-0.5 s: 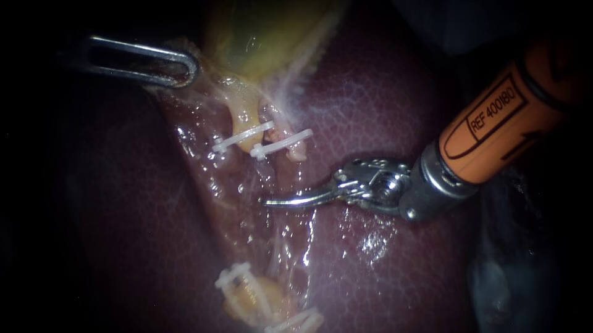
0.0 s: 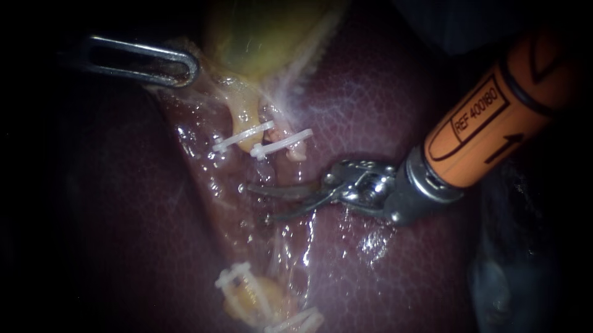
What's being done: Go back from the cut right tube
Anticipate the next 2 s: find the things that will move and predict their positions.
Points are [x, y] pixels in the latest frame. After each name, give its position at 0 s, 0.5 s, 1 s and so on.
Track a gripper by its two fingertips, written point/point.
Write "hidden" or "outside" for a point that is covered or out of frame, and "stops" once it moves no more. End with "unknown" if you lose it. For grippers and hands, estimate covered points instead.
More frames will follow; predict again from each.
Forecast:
yellow-green gallbladder with clipped tubes: [265, 54] [265, 54] [270, 57] [274, 60] [279, 63]
left gripper: [198, 68]/[195, 76] [198, 68]/[195, 76] [215, 79]/[211, 87] [231, 90]/[227, 98] [247, 102]/[244, 109]
right gripper: [247, 188]/[267, 220] [299, 184]/[310, 230] [325, 179]/[333, 230] [351, 174]/[355, 230] [376, 168]/[378, 229]

